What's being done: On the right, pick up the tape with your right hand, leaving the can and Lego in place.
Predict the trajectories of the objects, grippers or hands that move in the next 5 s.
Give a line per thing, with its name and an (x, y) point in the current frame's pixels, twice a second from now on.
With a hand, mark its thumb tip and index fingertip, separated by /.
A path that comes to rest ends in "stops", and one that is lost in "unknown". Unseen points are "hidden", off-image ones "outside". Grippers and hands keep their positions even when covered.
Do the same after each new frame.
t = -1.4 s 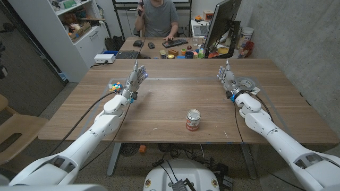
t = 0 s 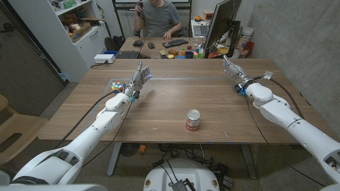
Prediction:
grey duct tape roll: (243, 86) (243, 86) (243, 86) (243, 86) (243, 86) (243, 86) (243, 86) (243, 86) (242, 87) (242, 89) (247, 78)
right robot hand: (224, 55)/(224, 62) (224, 60)/(229, 63) (225, 70)/(234, 66) (228, 80)/(235, 73) (232, 87)/(237, 80) (237, 91)/(241, 82) (239, 93)/(242, 83) (240, 93)/(242, 82) (239, 95)/(241, 84) (241, 97)/(243, 86) (244, 86)/(246, 75)

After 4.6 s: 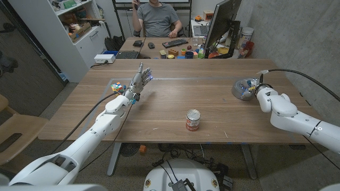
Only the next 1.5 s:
grey duct tape roll: (243, 90) (248, 76) (253, 58) (257, 47)
right robot hand: (242, 97)/(244, 86) (245, 84)/(247, 72) (250, 67)/(252, 55) (254, 55)/(257, 43)

